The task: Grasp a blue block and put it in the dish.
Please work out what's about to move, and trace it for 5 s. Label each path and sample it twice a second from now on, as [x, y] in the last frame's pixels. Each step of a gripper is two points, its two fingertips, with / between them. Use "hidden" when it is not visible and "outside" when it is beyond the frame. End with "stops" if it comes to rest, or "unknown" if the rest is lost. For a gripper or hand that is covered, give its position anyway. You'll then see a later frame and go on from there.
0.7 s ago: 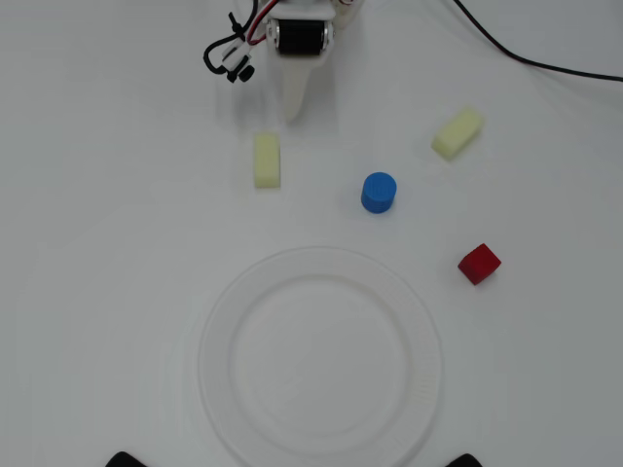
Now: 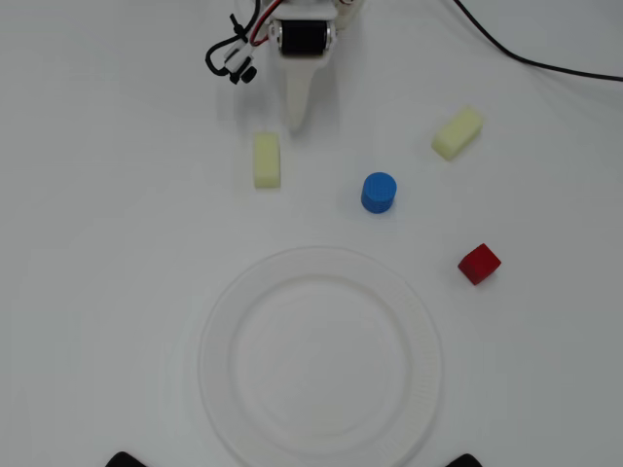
blue cylindrical block: [379, 193] [379, 193] [379, 193] [379, 193] [361, 209] [344, 225] [326, 241] [326, 276] [327, 308] [331, 319] [331, 319]
white robot gripper: [295, 129]/[295, 123] [343, 146]/[318, 123] [381, 172]/[340, 139] [404, 209]/[360, 181] [383, 226]/[345, 199] [362, 242]/[330, 218] [341, 259]/[315, 236] [339, 288]/[315, 266] [342, 306]/[316, 277] [354, 218]/[315, 182] [335, 137]/[309, 119]

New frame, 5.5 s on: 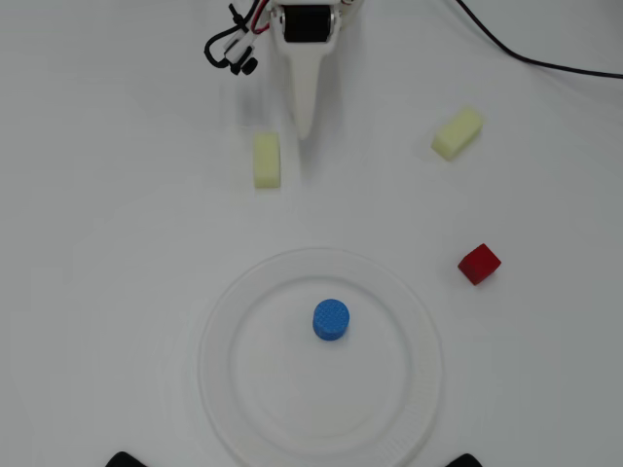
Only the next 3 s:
white robot gripper: [303, 138]/[301, 126] [296, 120]/[297, 115] stops

